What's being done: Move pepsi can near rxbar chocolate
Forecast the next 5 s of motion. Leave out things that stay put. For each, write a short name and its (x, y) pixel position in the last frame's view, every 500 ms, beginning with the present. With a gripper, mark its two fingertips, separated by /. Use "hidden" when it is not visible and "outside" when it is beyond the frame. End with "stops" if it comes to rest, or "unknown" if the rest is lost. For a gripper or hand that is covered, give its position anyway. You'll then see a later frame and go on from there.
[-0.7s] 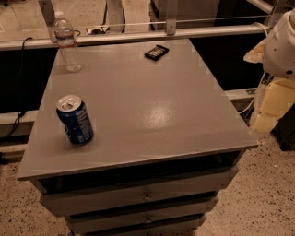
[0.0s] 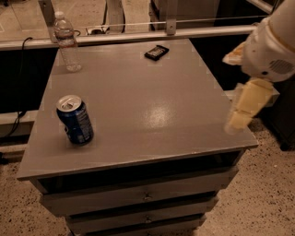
blue pepsi can: (75, 120) (75, 120) (75, 120) (75, 120) (75, 120) (74, 118) (89, 104) (124, 78) (147, 63) (156, 57) (162, 50)
robot gripper with yellow fingers: (231, 130)/(224, 60) (173, 125)/(168, 65) (128, 123)/(124, 65) (103, 129)/(101, 71) (85, 131)/(85, 78) (72, 127)/(74, 89) (87, 108)/(89, 82) (123, 82)/(126, 58) (146, 68)/(150, 43) (155, 61)/(158, 37) (160, 54)/(164, 34)

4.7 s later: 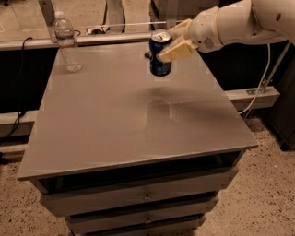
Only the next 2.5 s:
blue pepsi can: (160, 53) (163, 49) (165, 45) (167, 42) (170, 42) (171, 42)
robot gripper with yellow fingers: (159, 57)/(163, 35) (161, 52)/(165, 33) (163, 48)/(167, 32) (164, 44)/(169, 30) (166, 44)/(171, 30) (168, 44)/(172, 30)

